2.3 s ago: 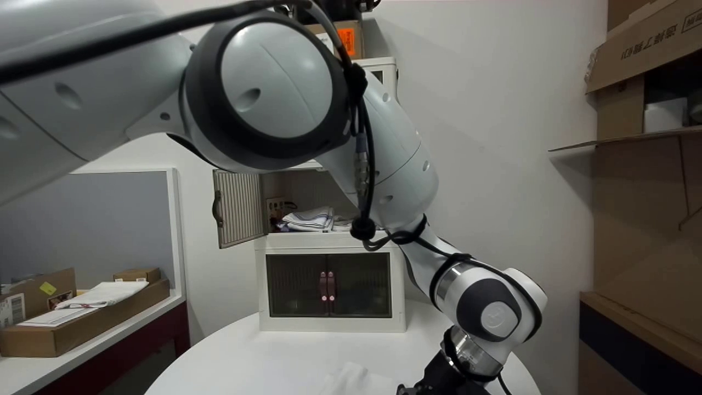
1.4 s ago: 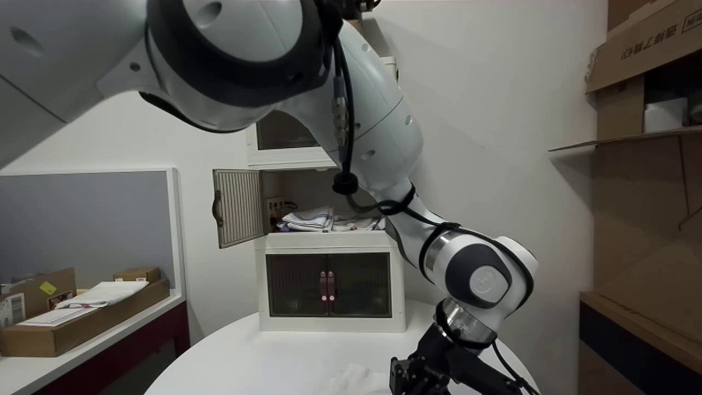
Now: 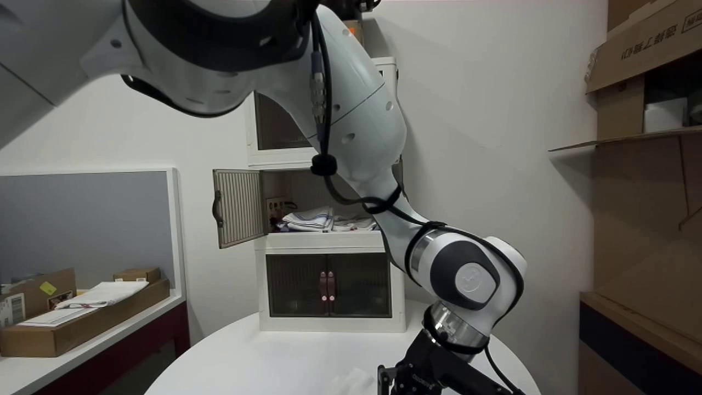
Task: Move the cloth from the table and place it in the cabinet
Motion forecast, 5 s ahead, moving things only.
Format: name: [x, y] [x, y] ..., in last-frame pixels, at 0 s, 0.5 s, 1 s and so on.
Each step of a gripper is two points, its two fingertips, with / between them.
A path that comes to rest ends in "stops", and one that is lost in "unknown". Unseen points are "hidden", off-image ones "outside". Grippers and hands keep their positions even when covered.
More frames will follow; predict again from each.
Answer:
white cloth with red stripes: [367, 392] [367, 390] [363, 385] [354, 363] [351, 338] [353, 328] [356, 317] [354, 293] [349, 257] [347, 232] [348, 224]
gripper: outside outside [351, 361]/[348, 360] [350, 345]/[347, 344] [339, 302]/[336, 302] [338, 304]/[335, 304] [344, 299]/[341, 299] [348, 269]/[345, 270] [344, 232]/[342, 232] [344, 202]/[342, 202] [356, 202]/[354, 203]

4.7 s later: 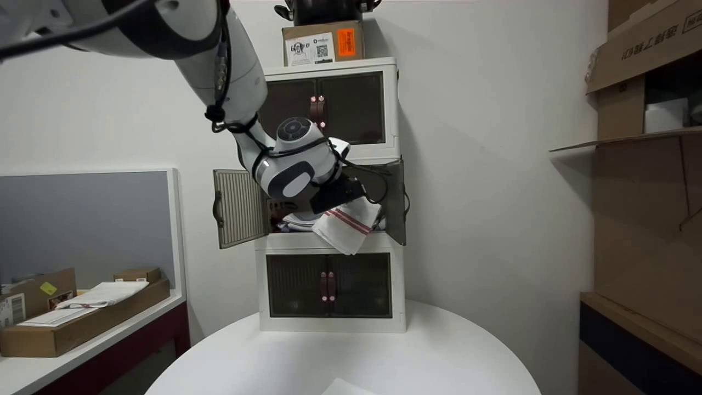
gripper: [349, 200]/[347, 200] [357, 199]/[355, 200] [358, 200]/[356, 200] [363, 205]/[361, 205] [360, 210]/[358, 210] [360, 215]/[358, 214] [360, 212]/[356, 211] [364, 212]/[349, 208] [373, 210]/[349, 205] stops

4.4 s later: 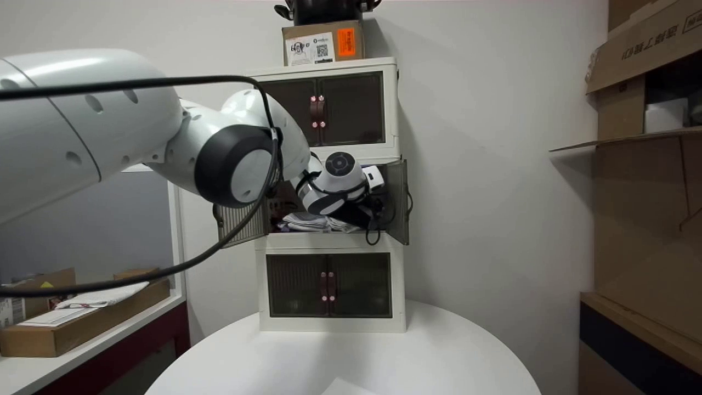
gripper: [375, 210]/[353, 203] [369, 209]/[345, 202] [375, 196]/[348, 192] [372, 210]/[339, 206] [374, 216]/[335, 212] [341, 231]/[306, 231] [330, 229]/[297, 237] [342, 242]/[309, 248] [348, 250]/[315, 254] [330, 256]/[300, 254] [311, 215]/[284, 211]

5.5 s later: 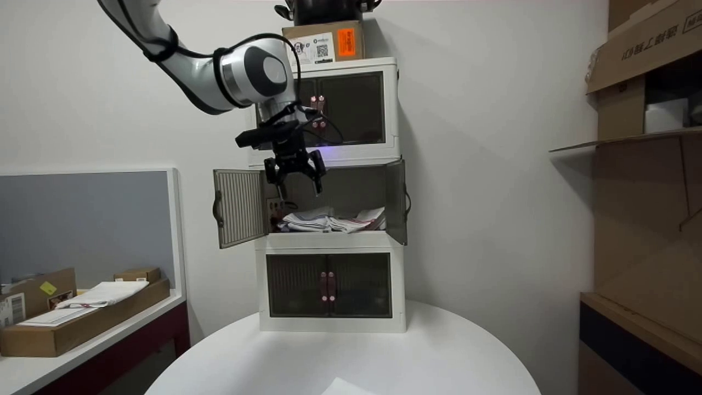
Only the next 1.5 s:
gripper: [319, 195]/[288, 199] [303, 189]/[268, 196] [287, 184]/[250, 191] [285, 184]/[247, 191]

